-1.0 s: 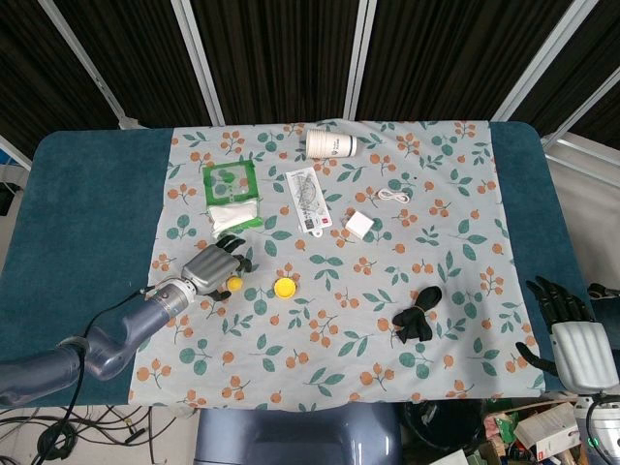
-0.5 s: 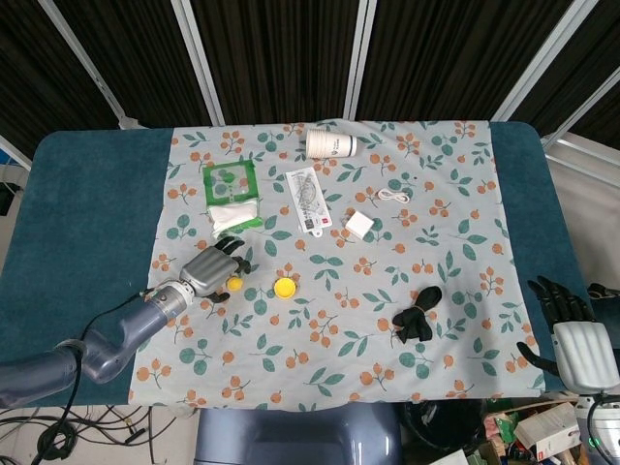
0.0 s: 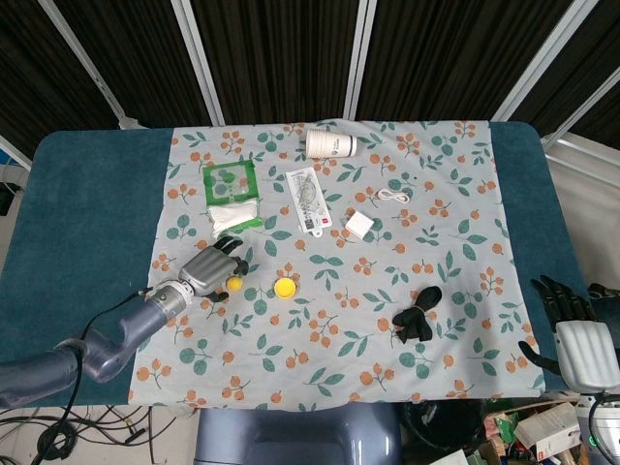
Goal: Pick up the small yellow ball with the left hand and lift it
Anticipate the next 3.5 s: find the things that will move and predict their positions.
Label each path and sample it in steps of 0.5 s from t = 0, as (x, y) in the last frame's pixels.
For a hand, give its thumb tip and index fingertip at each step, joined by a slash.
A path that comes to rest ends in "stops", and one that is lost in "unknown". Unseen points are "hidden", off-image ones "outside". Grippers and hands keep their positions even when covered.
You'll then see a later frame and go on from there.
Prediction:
small yellow ball: (234, 283) (234, 286) (237, 278) (266, 273) (277, 282) (282, 286) stops
left robot hand: (229, 294)/(242, 275) (230, 295)/(240, 282) (234, 287)/(244, 274) (263, 283)/(273, 268) (273, 291)/(285, 277) (277, 295)/(288, 280) (276, 298)/(301, 269) (253, 286)/(285, 240)

